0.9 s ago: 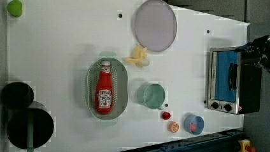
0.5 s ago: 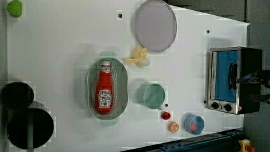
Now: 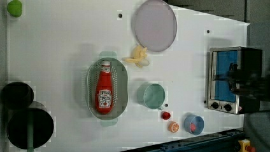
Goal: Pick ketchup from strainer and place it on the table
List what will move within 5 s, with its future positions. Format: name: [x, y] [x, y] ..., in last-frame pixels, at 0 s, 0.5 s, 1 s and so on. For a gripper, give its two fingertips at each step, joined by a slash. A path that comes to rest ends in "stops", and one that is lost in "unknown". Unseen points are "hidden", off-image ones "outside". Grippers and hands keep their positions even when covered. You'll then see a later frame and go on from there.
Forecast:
red ketchup bottle: [104, 89] [104, 89] [104, 89] [104, 89] [104, 89] [104, 88] [105, 88] [113, 91] [143, 70] [178, 42] [211, 36]
black robot gripper: [214, 77]/[232, 91] [155, 97]/[167, 103] [117, 103]/[127, 108] [103, 104]/[114, 107] [98, 103]/[110, 104] [96, 100]/[109, 101] [96, 101]/[109, 102] [102, 104]/[116, 106] [130, 81]/[145, 86] [164, 53]/[181, 61] [200, 44]/[216, 52]

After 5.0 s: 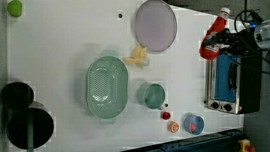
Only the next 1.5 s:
red ketchup bottle: [214, 36] [215, 53] [195, 60] [180, 65]
black robot gripper: [203, 43]/[219, 52] [205, 59]/[219, 66] [186, 67]/[198, 73] [172, 72]/[184, 78]

